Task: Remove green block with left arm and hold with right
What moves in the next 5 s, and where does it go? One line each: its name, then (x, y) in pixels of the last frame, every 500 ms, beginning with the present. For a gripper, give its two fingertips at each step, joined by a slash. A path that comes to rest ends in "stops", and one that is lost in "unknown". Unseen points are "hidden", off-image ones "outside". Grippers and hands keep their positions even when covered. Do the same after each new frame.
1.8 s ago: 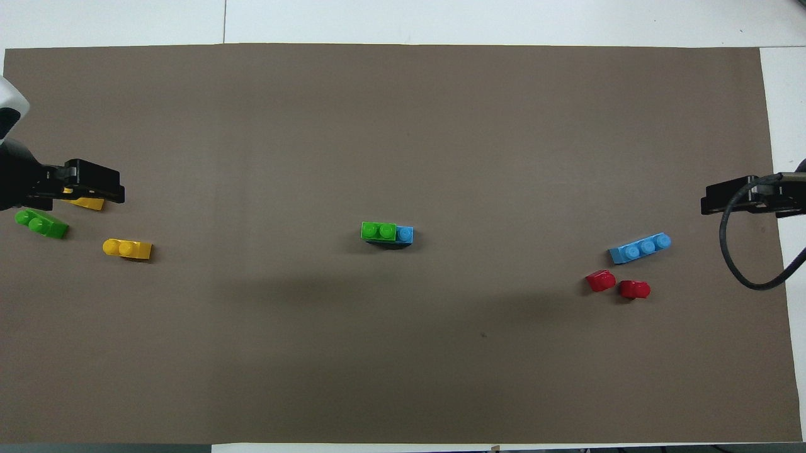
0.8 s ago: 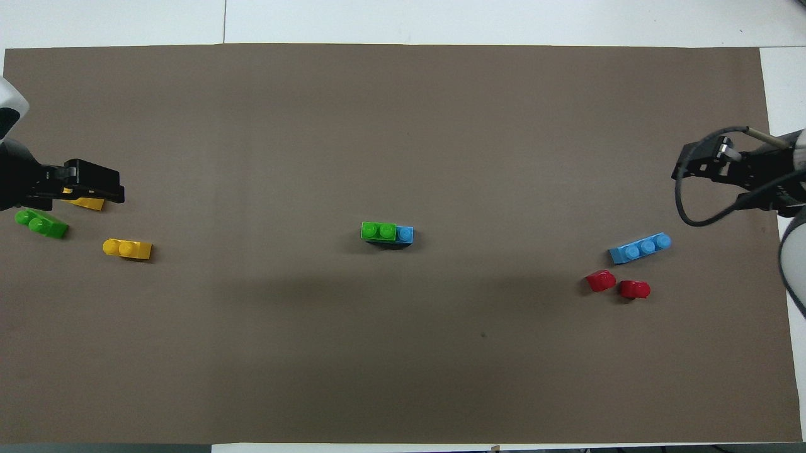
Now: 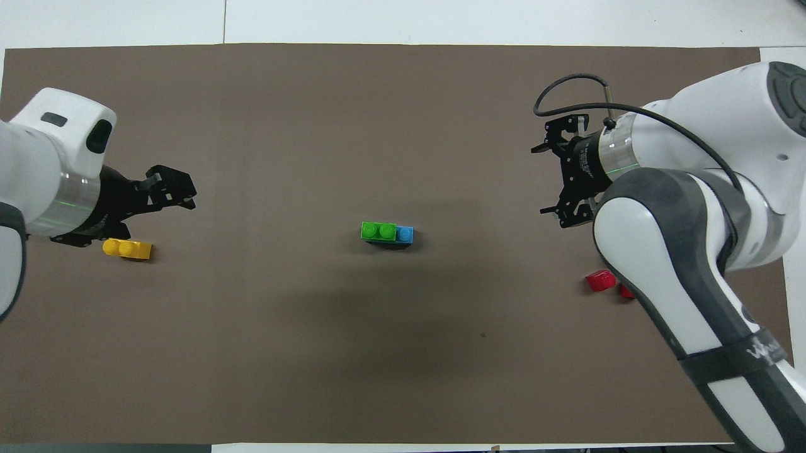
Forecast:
green block: (379, 232) (379, 232) (379, 232) (379, 232) (379, 232) (378, 224) (379, 220) (379, 220) (373, 214) (335, 203) (235, 190)
long blue block: (389, 237) (389, 237) (389, 237) (389, 237) (389, 237) (388, 228) (388, 224) (387, 224) (383, 218) (394, 210) (529, 176)
robot's left gripper: (196, 203)/(138, 234) (273, 207)/(246, 261) (322, 207)/(316, 259) (344, 201)/(347, 251) (364, 205)/(369, 252) (365, 205)/(370, 251) (369, 204)/(374, 250) (371, 211)/(373, 229) (366, 206)/(369, 224) (319, 193)/(321, 212) (221, 176)/(218, 195)
robot's right gripper: (535, 209)/(528, 155) (487, 215)/(483, 165) (440, 225)/(438, 178) (413, 238)/(411, 193) (402, 246)/(402, 204) (401, 232)/(402, 215) (402, 230)/(402, 214) (400, 231)/(401, 215) (397, 226)/(398, 210) (410, 217)/(411, 201) (544, 178)/(543, 161)

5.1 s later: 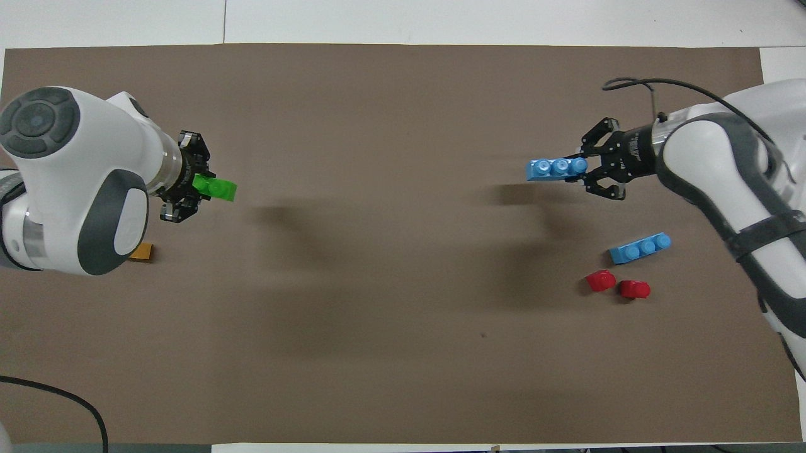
green block: (215, 187) (158, 186) (155, 183) (155, 176) stops
long blue block: (557, 169) (602, 189) (595, 197) stops
robot's left gripper: (205, 175)/(201, 194) (149, 172)/(141, 189) (152, 168)/(144, 183) (149, 163)/(141, 177) (153, 151)/(137, 178) (151, 137)/(120, 173) (130, 165)/(77, 188) (109, 208)/(44, 220) (100, 217)/(32, 223) stops
robot's right gripper: (571, 179)/(570, 162) (616, 199)/(614, 182) (605, 205)/(604, 189) (595, 214)/(592, 188) (629, 211)/(619, 164) (703, 214)/(662, 176) (733, 227)/(669, 216) (747, 208)/(681, 205) (752, 207)/(686, 204) stops

